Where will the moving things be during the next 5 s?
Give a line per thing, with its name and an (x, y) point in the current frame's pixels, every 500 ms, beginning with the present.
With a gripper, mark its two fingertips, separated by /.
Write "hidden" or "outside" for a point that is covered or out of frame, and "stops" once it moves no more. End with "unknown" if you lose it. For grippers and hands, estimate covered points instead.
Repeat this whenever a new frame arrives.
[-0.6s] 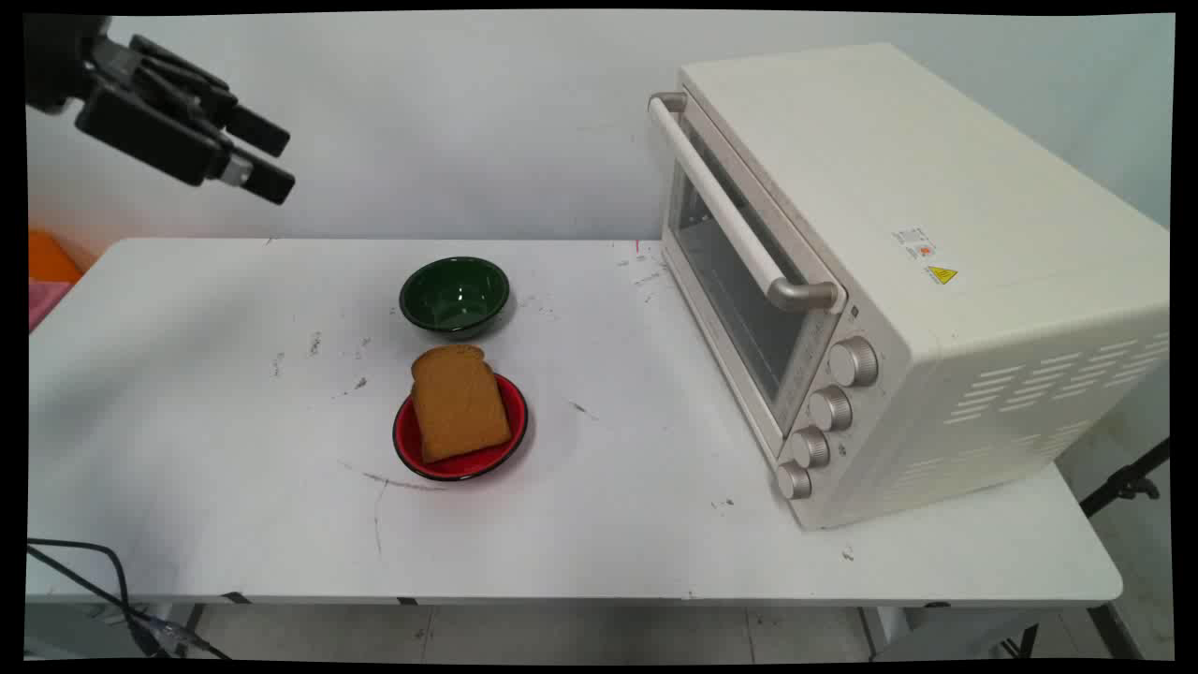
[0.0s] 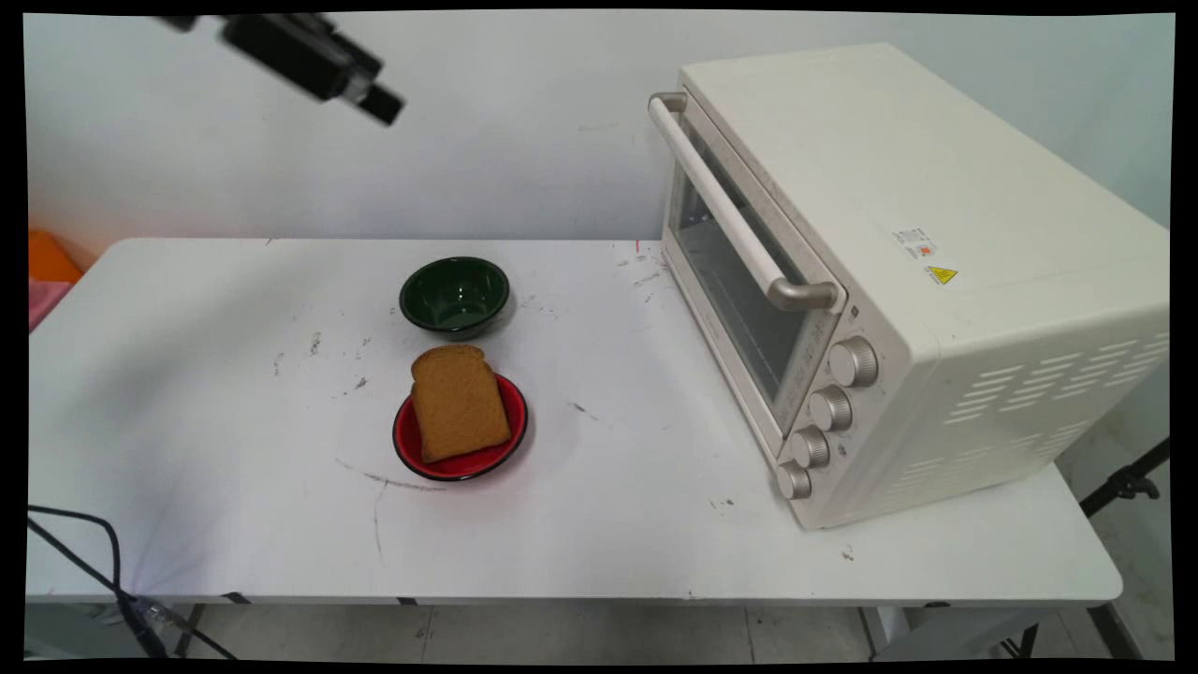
toaster oven glass door with handle: (739, 266) (739, 266) (739, 266) (739, 266) (739, 266) (739, 266) (739, 266) (730, 270) (708, 279) (681, 291) (657, 305)
black robot gripper: (393, 118)/(399, 109) (528, 114)/(534, 105) (651, 114)/(658, 105) (699, 141)/(707, 132) (717, 157)/(723, 148) (722, 168)/(728, 158) (726, 185)/(732, 176) (712, 195)/(716, 186) (666, 206)/(672, 197) (621, 232)/(627, 223) (583, 257)/(590, 248)

